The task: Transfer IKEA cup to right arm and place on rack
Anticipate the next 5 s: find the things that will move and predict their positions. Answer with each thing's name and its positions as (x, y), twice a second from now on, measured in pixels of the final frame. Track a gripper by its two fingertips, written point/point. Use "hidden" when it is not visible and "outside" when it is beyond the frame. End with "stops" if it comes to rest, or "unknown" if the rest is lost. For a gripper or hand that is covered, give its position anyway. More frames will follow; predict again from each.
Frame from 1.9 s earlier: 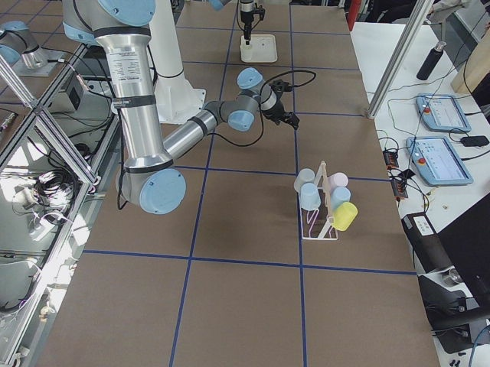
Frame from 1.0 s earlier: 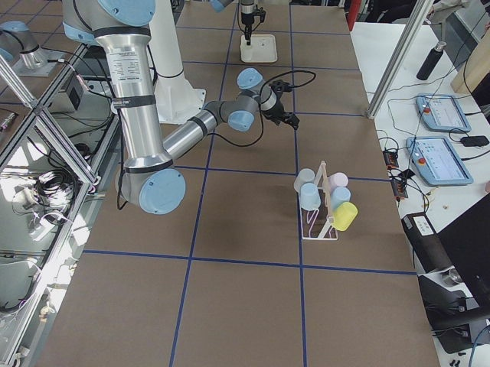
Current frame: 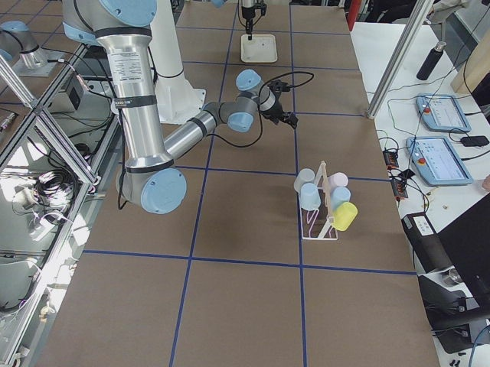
white cup: (250, 46) (252, 45) (254, 45) (256, 44) (255, 47) (253, 51) (251, 55) (249, 59) (246, 62) stops
robot's left gripper: (251, 39)/(251, 39) (259, 33)/(259, 33) (261, 36)/(261, 36) (257, 39)/(257, 39) (258, 42)/(258, 42) (259, 48)/(259, 48) (253, 52)/(253, 52) (249, 55)/(249, 55) (245, 60)/(245, 60) stops
robot's right gripper: (278, 123)/(295, 127) (272, 113)/(288, 117) (258, 90)/(273, 98) (247, 81)/(262, 89) (239, 76)/(255, 83) (237, 73)/(253, 79) (235, 71)/(252, 77) stops

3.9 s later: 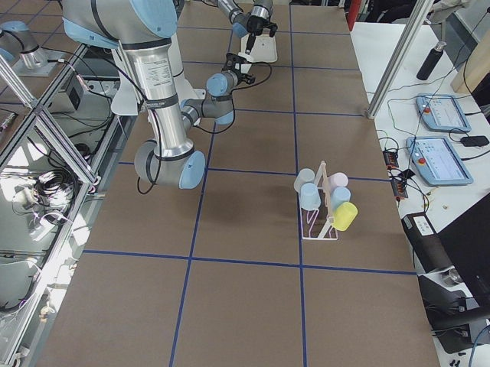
white cup: (246, 62) (246, 63) (245, 65) (246, 66) (253, 73) (260, 80) (269, 92) (279, 105) (289, 118) (297, 143) (306, 169)
robot's left gripper: (246, 59)/(246, 59) (245, 61)/(245, 61) (245, 62)/(245, 62) (245, 62)/(246, 60) (251, 58)/(253, 55) (262, 56)/(264, 54) (276, 47)/(277, 50) (285, 21)/(281, 29) (289, 11)/(284, 19) (292, 9)/(287, 16) (292, 9)/(287, 15)
robot's right gripper: (235, 69)/(251, 75) (236, 70)/(251, 75) (237, 71)/(249, 75) (237, 71)/(249, 76) (244, 78)/(255, 81) (253, 88)/(265, 90) (263, 97)/(276, 95) (274, 108)/(288, 103) (286, 127)/(301, 118) (295, 149)/(310, 138) (306, 180)/(319, 167)

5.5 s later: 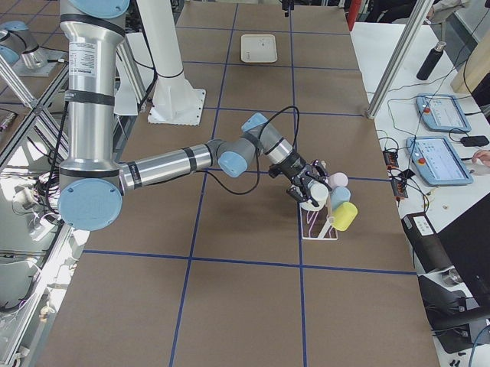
white cup: (315, 196) (314, 200) (314, 203) (313, 204) (313, 204) (313, 205) (313, 207) (312, 209) stops
robot's right gripper: (319, 206)/(330, 192) (319, 213)/(330, 200) (317, 213)/(327, 200) (317, 214)/(327, 201) (317, 213)/(327, 200) (318, 213)/(327, 200) (318, 214)/(327, 201) (318, 214)/(327, 201) (317, 215)/(327, 200) (320, 209)/(331, 192) (321, 204)/(337, 184)

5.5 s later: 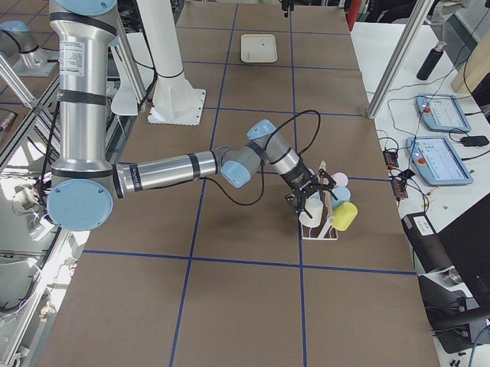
robot's left gripper: (292, 10)/(286, 16) (292, 10)/(287, 16) (292, 10)/(287, 16) (292, 10)/(287, 16) (294, 4)/(290, 10) outside outside outside stops
robot's right gripper: (313, 217)/(336, 200) (308, 227)/(332, 220) (288, 237)/(307, 251) (272, 235)/(278, 259) (267, 236)/(269, 262) (266, 238)/(268, 264) (263, 239)/(264, 265) stops

